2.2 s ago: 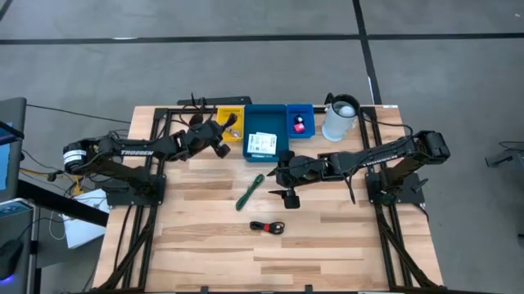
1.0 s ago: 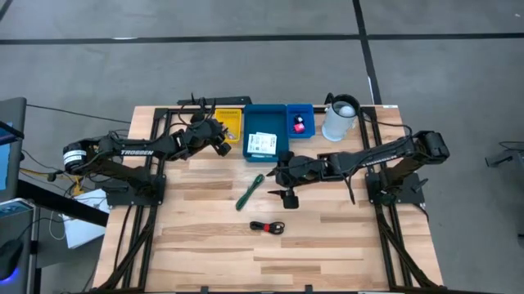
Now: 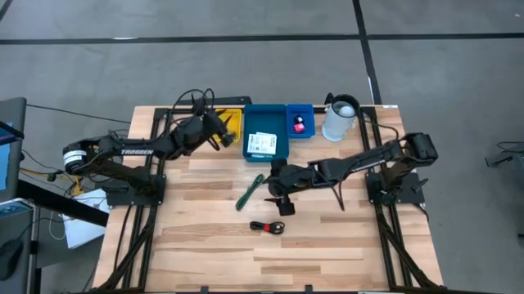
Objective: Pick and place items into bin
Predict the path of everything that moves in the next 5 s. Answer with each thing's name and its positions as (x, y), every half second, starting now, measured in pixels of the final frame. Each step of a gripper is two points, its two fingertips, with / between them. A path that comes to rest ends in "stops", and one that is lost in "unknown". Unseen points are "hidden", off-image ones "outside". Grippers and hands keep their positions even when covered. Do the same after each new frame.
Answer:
black cable with red tie: (267, 227) (267, 227) (267, 227) (267, 227) (267, 227) (266, 226) (264, 224) (263, 220) (262, 215) (260, 209) (264, 199)
robot's left gripper: (228, 111)/(231, 115) (220, 101)/(224, 104) (237, 143)/(239, 147) (237, 154)/(239, 158) (237, 155)/(239, 159) (239, 159)/(240, 163) stops
robot's right gripper: (265, 200)/(262, 185) (266, 203)/(264, 188) (276, 231)/(272, 216) (275, 228)/(273, 213) (275, 234)/(274, 220) (280, 232)/(278, 218) (278, 228)/(276, 216) (276, 219)/(275, 215) (275, 218)/(275, 216) (273, 208)/(273, 207) (275, 191)/(275, 190)

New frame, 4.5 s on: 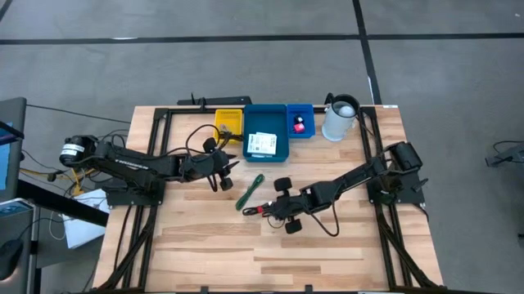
black cable with red tie: (260, 209) (264, 199) (267, 188) (269, 180) (269, 181) (269, 181) (266, 179) (253, 161) hidden hidden hidden
robot's left gripper: (238, 157)/(239, 161) (240, 160)/(242, 164) (257, 162)/(259, 170) (260, 176)/(261, 185) (264, 174)/(264, 183) (264, 181)/(264, 184) (261, 179)/(261, 179) (246, 155)/(246, 155) (230, 125)/(231, 125) stops
robot's right gripper: (273, 208)/(273, 207) (275, 191)/(275, 190) (280, 182)/(280, 181) (282, 181)/(282, 180) (284, 184)/(284, 183) (283, 183)/(283, 182) (282, 186)/(282, 182) (289, 188)/(289, 176) (303, 189)/(303, 176) (309, 191)/(309, 179) (307, 195)/(307, 183)

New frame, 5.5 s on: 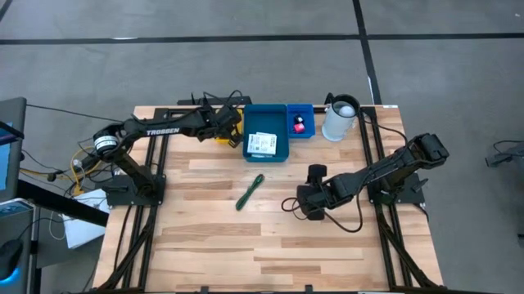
robot's left gripper: (228, 125)/(229, 126) (227, 125)/(231, 129) (222, 133)/(226, 138) (240, 140)/(243, 147) (234, 161)/(237, 167) (240, 176)/(242, 181) (242, 186)/(245, 191) (246, 187)/(249, 192) (247, 189)/(250, 193) (246, 189)/(249, 194) (245, 193)/(248, 198)
robot's right gripper: (305, 196)/(306, 184) (304, 197)/(305, 184) (289, 202)/(290, 189) (276, 202)/(277, 190) (281, 195)/(283, 183) (284, 187)/(288, 175) (291, 193)/(294, 182) (293, 200)/(296, 189) stops

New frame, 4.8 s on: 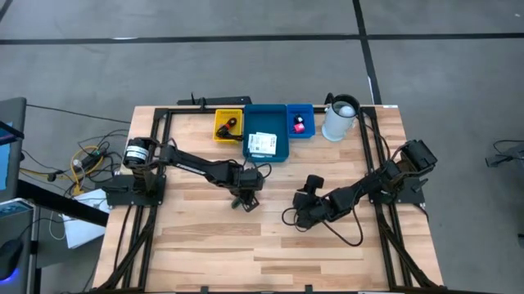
green cable bundle: (246, 192) (241, 192) hidden hidden (229, 122) (228, 123) (226, 126) (225, 129) stops
robot's left gripper: (245, 193)/(248, 198) (244, 196)/(244, 198) (231, 172)/(231, 172) (223, 135)/(223, 135) (224, 115)/(224, 116) (229, 115)/(229, 115) (223, 125)/(223, 125) (225, 125)/(226, 127) (220, 124)/(222, 126) (217, 107)/(219, 109) (223, 158)/(224, 161)
robot's right gripper: (294, 203)/(297, 191) (294, 203)/(297, 191) (294, 203)/(297, 191) (294, 203)/(297, 191) (294, 203)/(297, 191) (294, 203)/(297, 191) (294, 204)/(297, 192) (294, 204)/(297, 192) (294, 204)/(297, 192) (295, 203)/(296, 191) (276, 215)/(277, 202)

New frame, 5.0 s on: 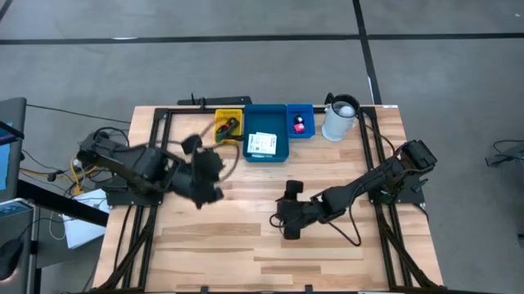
robot's left gripper: (223, 158)/(224, 161) (246, 177)/(246, 180) (249, 179)/(248, 182) (211, 174)/(209, 176) (204, 176)/(203, 178) (208, 178)/(207, 180) (210, 185)/(209, 187) (211, 181)/(211, 183) (210, 178)/(210, 180) (206, 171)/(205, 173) (206, 171)/(205, 173)
robot's right gripper: (276, 215)/(277, 202) (276, 227)/(274, 211) (329, 204)/(326, 186) (337, 187)/(336, 172) (337, 187)/(334, 175) stops

